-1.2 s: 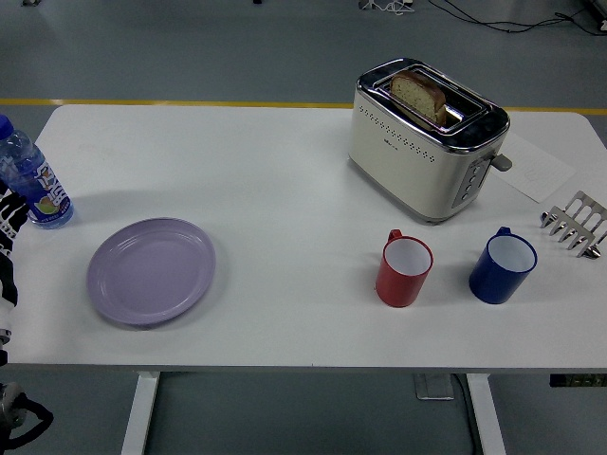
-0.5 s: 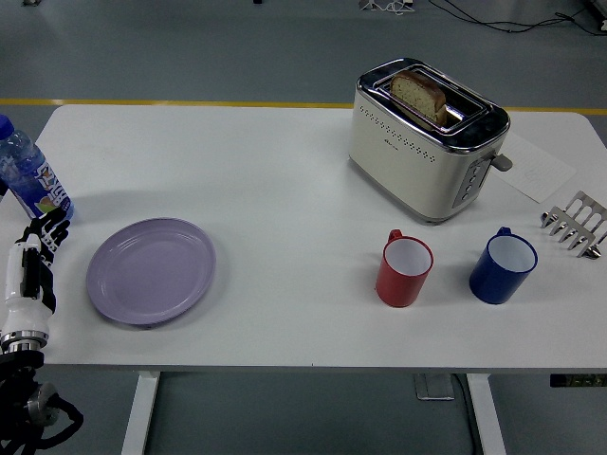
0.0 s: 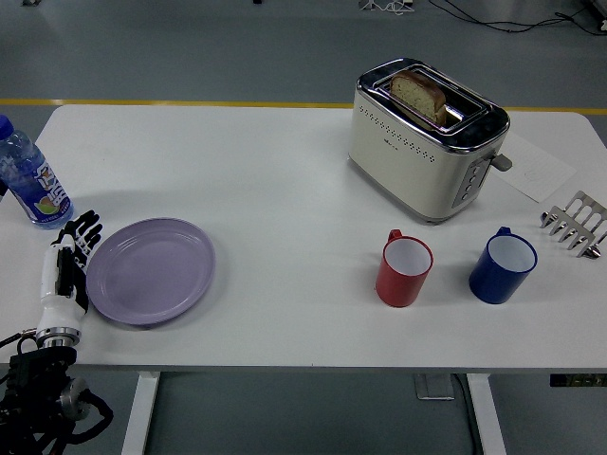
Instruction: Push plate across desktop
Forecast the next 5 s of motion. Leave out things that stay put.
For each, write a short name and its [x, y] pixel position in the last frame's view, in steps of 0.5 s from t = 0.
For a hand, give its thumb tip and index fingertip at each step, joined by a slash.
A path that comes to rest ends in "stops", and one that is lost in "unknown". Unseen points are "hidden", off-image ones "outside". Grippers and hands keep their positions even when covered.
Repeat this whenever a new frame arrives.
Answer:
purple plate: [151, 271] [171, 266] [198, 263] [228, 264] [257, 265] [281, 269] [292, 271] stops
black and white robot hand: [70, 224]/[92, 212] [94, 218]/[115, 207] [121, 216]/[143, 204] [151, 214]/[175, 203] [182, 211]/[205, 201] [211, 208]/[234, 200] [216, 203]/[240, 195] [181, 185]/[206, 176] [87, 176]/[121, 169] [30, 185]/[66, 181] [5, 188]/[31, 183]

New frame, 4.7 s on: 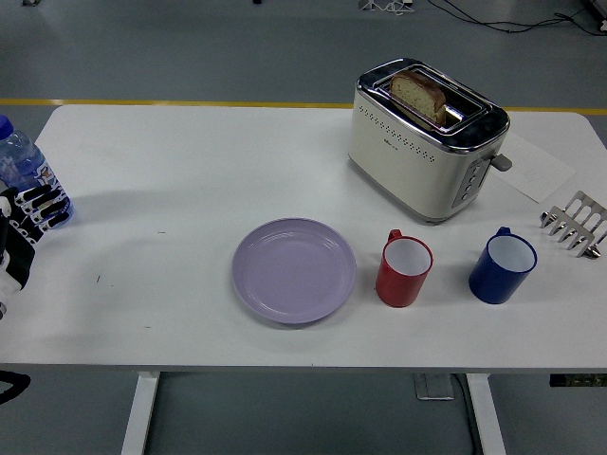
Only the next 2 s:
black and white robot hand: [12, 191]/[48, 188] [0, 186]/[19, 180] [0, 184]/[10, 178] [0, 205]/[5, 190] [0, 218]/[2, 198]

